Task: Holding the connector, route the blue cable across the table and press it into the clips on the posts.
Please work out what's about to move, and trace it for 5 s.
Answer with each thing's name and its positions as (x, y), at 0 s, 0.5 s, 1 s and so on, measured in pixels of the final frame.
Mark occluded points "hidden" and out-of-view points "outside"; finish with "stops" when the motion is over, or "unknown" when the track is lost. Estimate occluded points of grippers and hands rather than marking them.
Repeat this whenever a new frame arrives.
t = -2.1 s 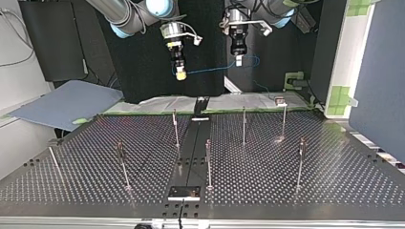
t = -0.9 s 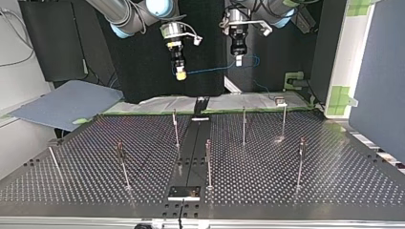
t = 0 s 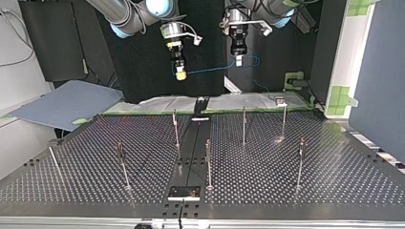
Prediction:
blue cable with connector: (232, 65) (232, 65) (232, 65) (232, 65) (233, 64) (234, 62) (234, 62) (235, 63) (241, 70) (246, 78) (251, 85)
robot's left gripper: (239, 65) (239, 65) (239, 65) (239, 65) (239, 65) (239, 65) (239, 65) (240, 65) (256, 56) (259, 70) (271, 85)
robot's right gripper: (182, 76) (182, 76) (182, 76) (182, 76) (185, 73) (188, 67) (188, 67) (188, 67) (189, 79) (194, 87) (199, 92)

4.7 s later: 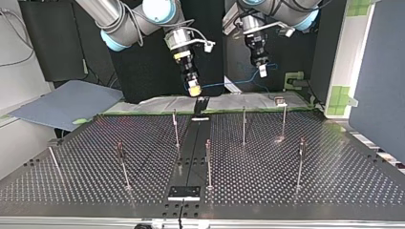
blue cable with connector: (248, 80) (253, 88) (258, 95) (264, 104) (270, 113) (274, 120) (277, 124) (279, 129) (282, 133) (285, 136) (285, 136)
robot's left gripper: (263, 75) (278, 93) (295, 104) (298, 111) (315, 126) (319, 135) (325, 144) (323, 149) (329, 161) (328, 159) (324, 147)
robot's right gripper: (196, 90) (203, 94) (209, 101) (221, 109) (227, 120) (231, 131) (236, 142) (238, 146) (238, 149) (238, 150) (234, 149)

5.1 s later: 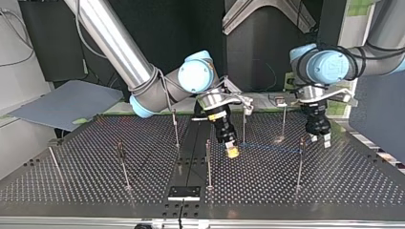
blue cable with connector: (285, 137) (285, 135) (285, 135) (285, 135) (284, 135) (283, 135) (283, 136) (283, 136) (283, 134) (282, 129) (282, 124)
robot's left gripper: (322, 143) (315, 131) (313, 130) (301, 128) (293, 137) (287, 147) (283, 157) (282, 161) (282, 160) (281, 148) (276, 132)
robot's right gripper: (233, 149) (232, 149) (231, 149) (230, 149) (228, 149) (225, 150) (223, 151) (223, 151) (223, 151) (221, 146) (216, 135)

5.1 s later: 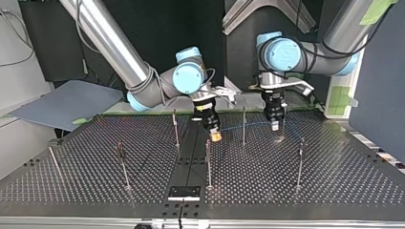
blue cable with connector: (282, 123) (279, 113) (275, 110) (273, 113) (273, 114) (272, 115) (271, 116) (271, 114) (271, 112) (271, 109) (270, 107)
robot's left gripper: (276, 129) (270, 115) (264, 108) (261, 110) (261, 117) (264, 128) (269, 137) (269, 131) (267, 123) (261, 108) (246, 105)
robot's right gripper: (216, 133) (216, 121) (215, 113) (210, 115) (204, 118) (199, 123) (194, 126) (195, 126) stops

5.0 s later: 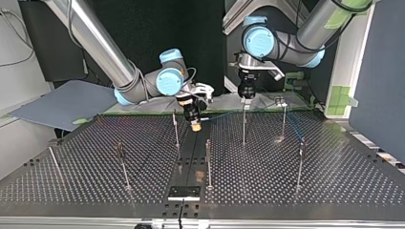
blue cable with connector: (270, 107) (268, 106) (268, 104) (268, 104) (268, 104) (268, 104) (266, 106) (266, 110) (265, 114) (263, 121) (259, 130)
robot's left gripper: (246, 105) (234, 111) (231, 112) (226, 116) (226, 117) (226, 119) (229, 125) (233, 131) (239, 144) (232, 145) (234, 160)
robot's right gripper: (197, 124) (194, 122) (192, 121) (193, 121) (193, 121) (193, 123) (188, 130) (181, 136) (173, 141) (172, 141) (163, 149)

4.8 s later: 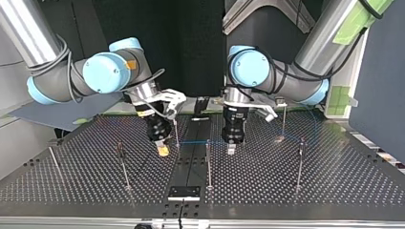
blue cable with connector: (261, 128) (258, 133) (256, 137) (255, 135) (255, 128) (254, 121) (253, 118) (253, 114) stops
robot's left gripper: (231, 153) (233, 164) (235, 172) (234, 163) (233, 155) (228, 137) (222, 132) (206, 125) (194, 130) (191, 144) (187, 147)
robot's right gripper: (167, 146) (156, 153) (150, 155) (149, 155) (149, 155) (150, 154) (148, 155) (144, 158) (142, 156) stops

